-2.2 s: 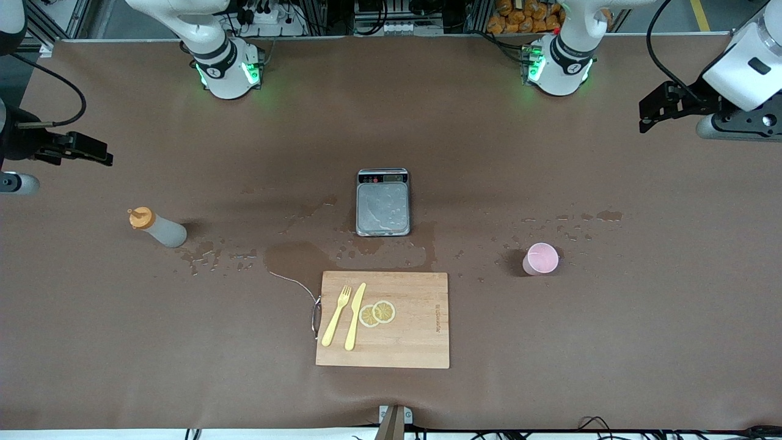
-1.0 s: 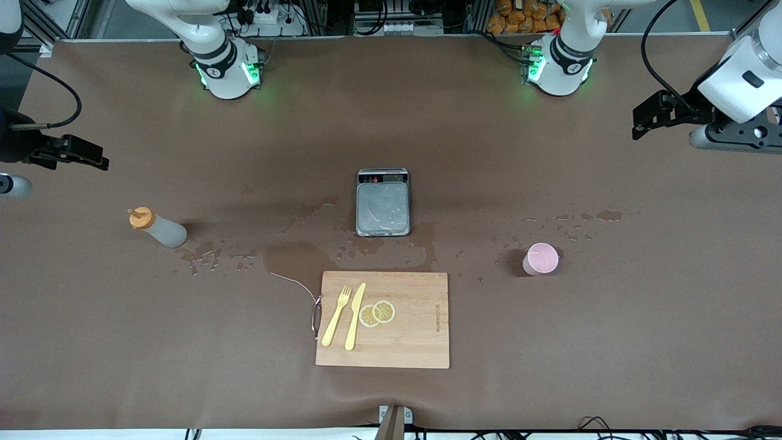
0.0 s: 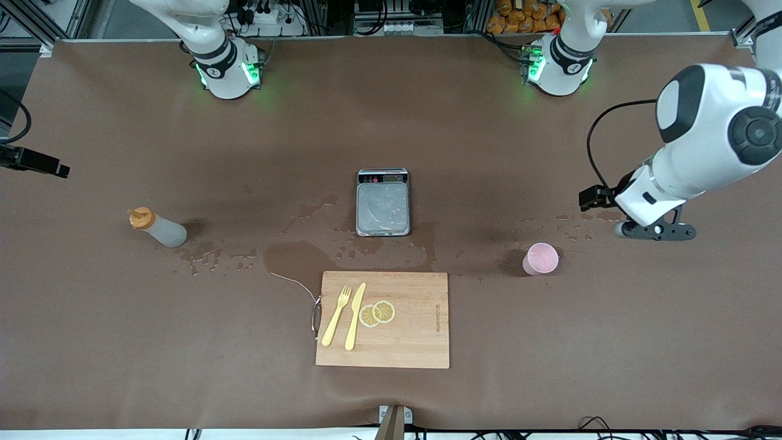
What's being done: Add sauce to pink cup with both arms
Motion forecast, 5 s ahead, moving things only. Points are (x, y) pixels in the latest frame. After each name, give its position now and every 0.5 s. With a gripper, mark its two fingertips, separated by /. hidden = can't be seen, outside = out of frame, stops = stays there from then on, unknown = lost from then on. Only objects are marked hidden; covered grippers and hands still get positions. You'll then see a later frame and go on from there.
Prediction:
pink cup: (540, 259) (540, 259) (540, 259) (540, 259) (540, 259) (539, 259) (540, 260) (537, 258) (506, 244) (459, 221) (424, 207)
robot's left gripper: (584, 208)/(625, 210) (572, 219)/(609, 221) (563, 226)/(599, 227) (552, 248)/(585, 249) (544, 257)/(576, 258) (542, 260)/(555, 260) (551, 264)/(552, 264) (550, 259)/(552, 259) (517, 243)/(518, 243) (469, 220)/(470, 220) (434, 202)/(436, 202)
robot's right gripper: (23, 166)/(67, 173) (9, 165)/(43, 180) (10, 161)/(37, 185) (25, 167)/(41, 193) (49, 177)/(59, 205) (73, 186)/(73, 217) (87, 190)/(87, 222) (96, 193)/(95, 225) (99, 197)/(96, 228) (105, 200)/(101, 232) (105, 200)/(101, 232)

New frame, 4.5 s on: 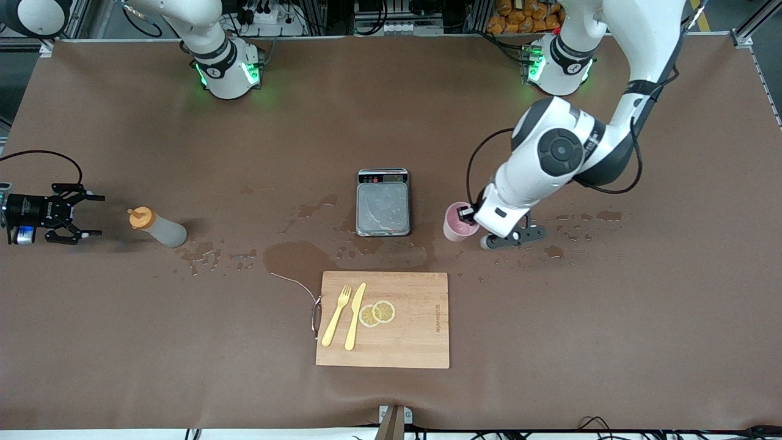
pink cup: (459, 221) (425, 207) (396, 198) (382, 197) hidden hidden hidden (382, 197) stops
robot's left gripper: (470, 221)/(471, 221) (435, 202)/(436, 202) (405, 197)/(406, 196) (394, 196)/(395, 196) (393, 194)/(394, 194) (389, 196)/(399, 195) (378, 202)/(409, 197) (395, 204)/(432, 197) (446, 219)/(484, 208) (470, 223)/(509, 212) (485, 221)/(525, 212)
robot's right gripper: (104, 200)/(101, 232) (105, 200)/(101, 232) (104, 200)/(101, 233) (113, 202)/(110, 234) (121, 207)/(118, 239) (130, 210)/(127, 242) (140, 213)/(137, 244) (145, 214)/(143, 245) (150, 216)/(148, 247) (152, 217)/(150, 248) (159, 218)/(157, 249)

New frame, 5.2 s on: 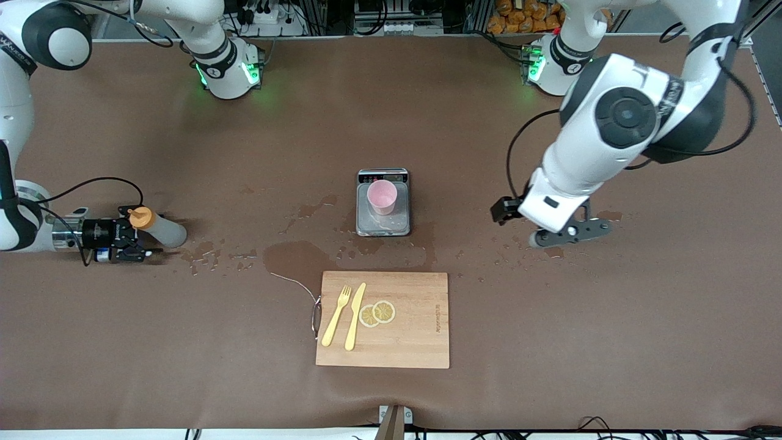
sauce bottle with orange cap: (160, 227) (160, 227) (160, 231) (161, 235) (168, 234) (175, 233) (199, 217) (232, 208) (258, 196) (283, 184) (298, 177)
robot's left gripper: (501, 221)/(543, 213) (564, 213)/(609, 210) (604, 190)/(652, 191) (632, 150)/(684, 154) stops
robot's right gripper: (163, 218)/(162, 249) (169, 218)/(169, 247) (172, 224)/(172, 241) (171, 227)/(172, 245) (171, 227)/(173, 246) (182, 224)/(185, 243) (200, 206)/(202, 226) (230, 195)/(231, 215) (253, 184)/(251, 203) (270, 170)/(266, 187) (279, 154)/(274, 171)

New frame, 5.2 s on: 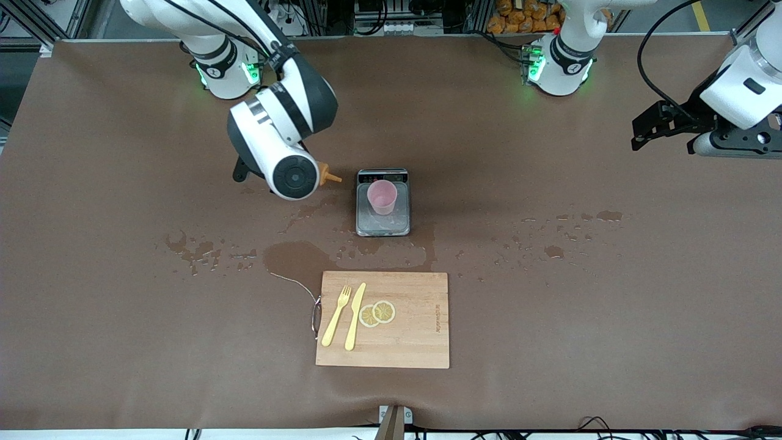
sauce bottle with orange cap: (303, 175) hidden hidden hidden hidden (297, 189) (241, 186) (184, 184) (144, 184) (133, 191) (145, 202)
robot's right gripper: (286, 152)/(280, 169) (297, 155)/(290, 172) (304, 158)/(296, 174) (306, 160)/(300, 175) (306, 162)/(300, 176) (279, 168)/(275, 185) (233, 169)/(233, 188) (180, 170)/(185, 189) (149, 173)/(156, 191) (143, 182)/(149, 198) (154, 196)/(159, 210)

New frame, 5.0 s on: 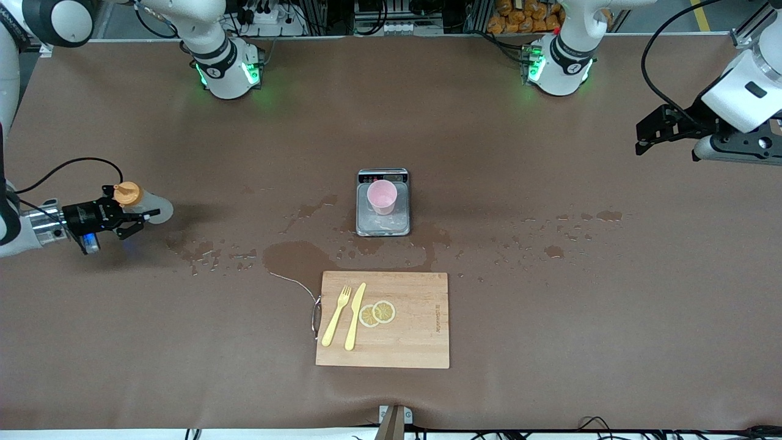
sauce bottle with orange cap: (145, 203) (156, 204) (162, 206) stops
robot's right gripper: (155, 196)/(159, 210) (165, 197)/(169, 210) (172, 200)/(175, 213) (159, 197)/(167, 225) (115, 189)/(128, 219) (82, 178)/(102, 209) (93, 171)/(121, 200) (89, 173)/(126, 190) (63, 158)/(105, 169) (24, 150)/(71, 159) (35, 153)/(81, 160)

